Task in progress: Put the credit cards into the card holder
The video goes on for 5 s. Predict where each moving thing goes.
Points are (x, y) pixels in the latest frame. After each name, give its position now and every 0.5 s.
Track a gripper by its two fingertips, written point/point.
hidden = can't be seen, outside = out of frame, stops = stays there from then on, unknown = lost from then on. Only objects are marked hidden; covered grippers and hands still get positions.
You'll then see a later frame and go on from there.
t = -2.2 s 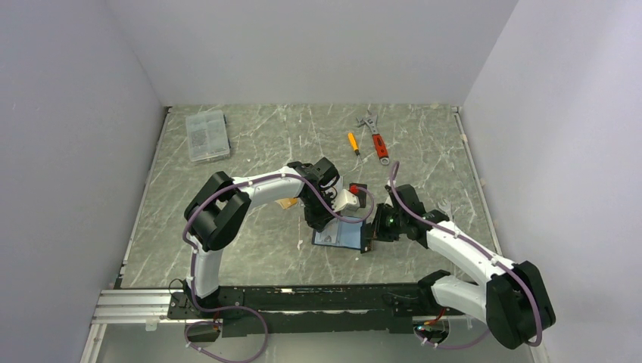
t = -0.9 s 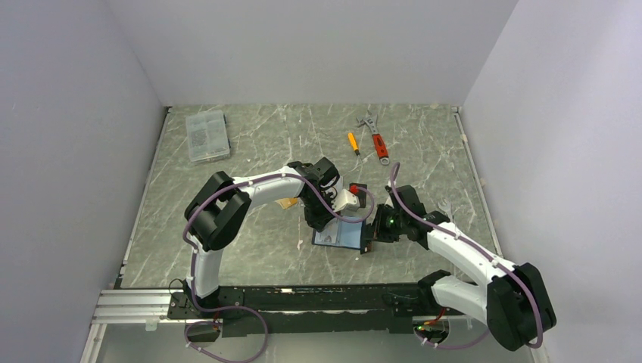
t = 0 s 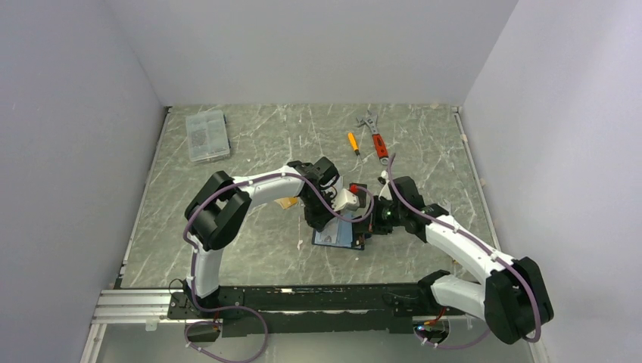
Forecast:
black credit card: (359, 233) (352, 230) (346, 227) (346, 227) (347, 227) (348, 228) (349, 228) (350, 228) (350, 228) (350, 229) (348, 233)
robot's left gripper: (321, 230)/(321, 231) (314, 225)/(314, 226) (311, 222)/(311, 223) (310, 218)/(310, 219) (312, 231)/(312, 232) (314, 235)/(314, 235) stops
robot's right gripper: (357, 229)/(357, 229) (349, 225)/(350, 225) (344, 224)/(345, 224) (341, 224)/(342, 224) (343, 220)/(343, 220) (346, 219)/(347, 219) (347, 220)/(348, 220) (346, 220)/(346, 220) (346, 220)/(347, 220) (346, 222)/(347, 222) (345, 226)/(346, 226)

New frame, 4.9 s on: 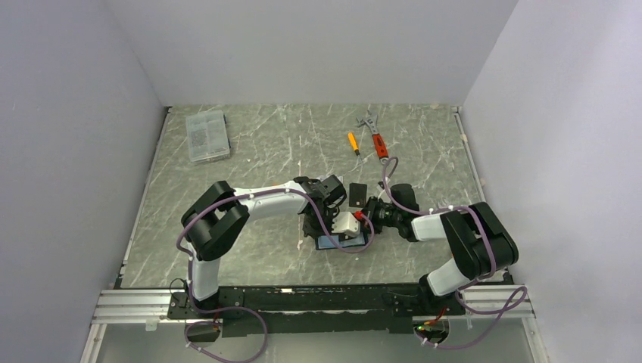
black credit card: (349, 232) (346, 234) (346, 235) (345, 235) (342, 235) (334, 235) (330, 235) stops
robot's left gripper: (316, 239)/(316, 239) (316, 239)/(316, 239) (316, 239)/(316, 239) (316, 239)/(316, 239) (316, 239)/(316, 239) (317, 240)/(317, 240) (315, 238)/(315, 238) (315, 238)/(315, 238) (315, 233)/(315, 233) (320, 200)/(320, 200) (317, 187)/(317, 187)
robot's right gripper: (346, 225)/(346, 225) (344, 228)/(345, 228) (341, 227)/(341, 227) (341, 224)/(351, 228) (336, 227)/(347, 229) (336, 229)/(341, 230) (343, 228)/(343, 229) (337, 231)/(338, 231) (344, 216)/(351, 218) (359, 185)/(370, 189) (356, 185)/(364, 189)

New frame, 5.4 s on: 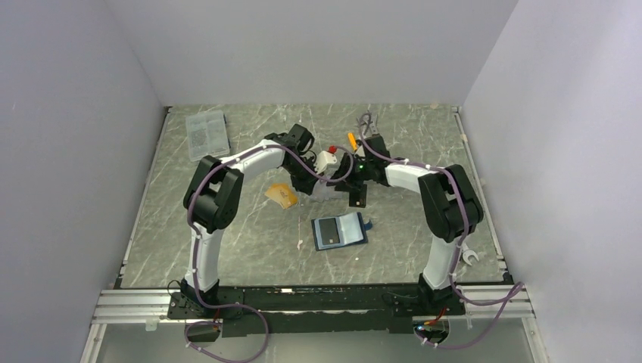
silver credit card: (316, 189) (316, 189) (316, 189) (316, 189) (316, 189) (316, 189) (316, 189) (316, 190) (317, 193) (320, 198) (323, 200)
robot's right gripper: (328, 184)/(335, 188) (326, 178)/(334, 183) (325, 176)/(333, 181) (324, 178)/(330, 182) (319, 184)/(322, 188) (328, 167)/(336, 173) (334, 177)/(345, 182) (326, 180)/(336, 185) (325, 184)/(334, 190) (325, 186)/(332, 192) (328, 191)/(332, 194)

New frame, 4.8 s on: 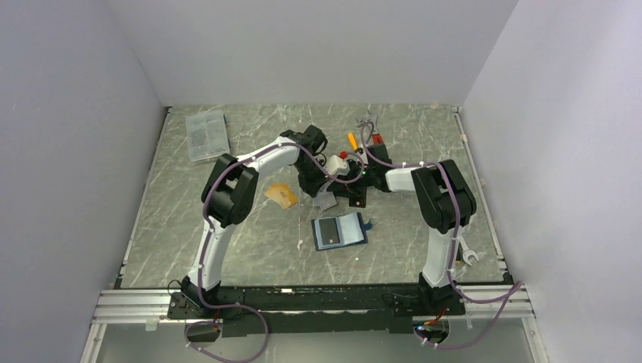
silver credit card: (326, 192) (327, 191) (327, 192) (327, 193) (326, 194) (324, 190) (326, 182) (328, 173) (328, 163) (325, 159) (323, 162)
robot's left gripper: (315, 197)/(315, 197) (315, 197)/(315, 197) (316, 197)/(316, 197) (316, 197)/(316, 197) (315, 197)/(315, 197) (304, 183)/(304, 184) (303, 174)/(304, 175) (308, 176)/(310, 179) (319, 162)/(315, 167) (322, 157)/(320, 158) (322, 156)/(322, 156)
robot's right gripper: (327, 190)/(332, 194) (330, 194)/(333, 196) (332, 196)/(338, 200) (331, 202)/(336, 207) (329, 201)/(329, 201) (330, 196)/(330, 196) (344, 189)/(345, 189) (344, 187)/(344, 187) (335, 169)/(336, 169) (332, 167)/(332, 167) (326, 165)/(327, 165)

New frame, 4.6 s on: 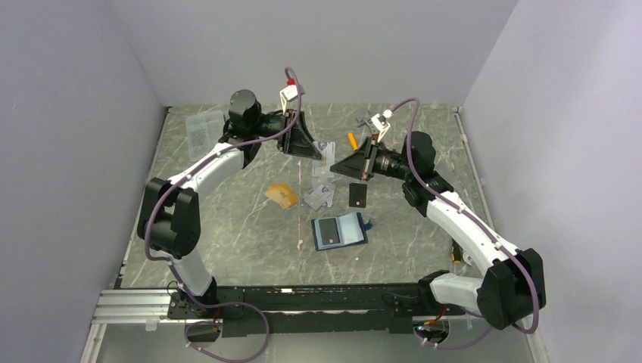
silver credit card: (324, 159) (322, 163) (332, 174) (353, 208) (352, 220) (354, 224) stops
robot's left gripper: (322, 156)/(321, 157) (322, 157)/(322, 157) (325, 152)/(325, 157) (304, 193)/(315, 205) (305, 217)/(309, 224) (313, 219)/(317, 225) (305, 219)/(319, 228) (313, 233)/(329, 233) (323, 223)/(337, 223) (330, 217)/(341, 219) (332, 218)/(341, 220)
robot's right gripper: (331, 167)/(331, 167) (324, 164)/(325, 164) (327, 170)/(327, 170) (355, 208)/(356, 208) (349, 223)/(349, 223) (356, 223)/(357, 223) stops

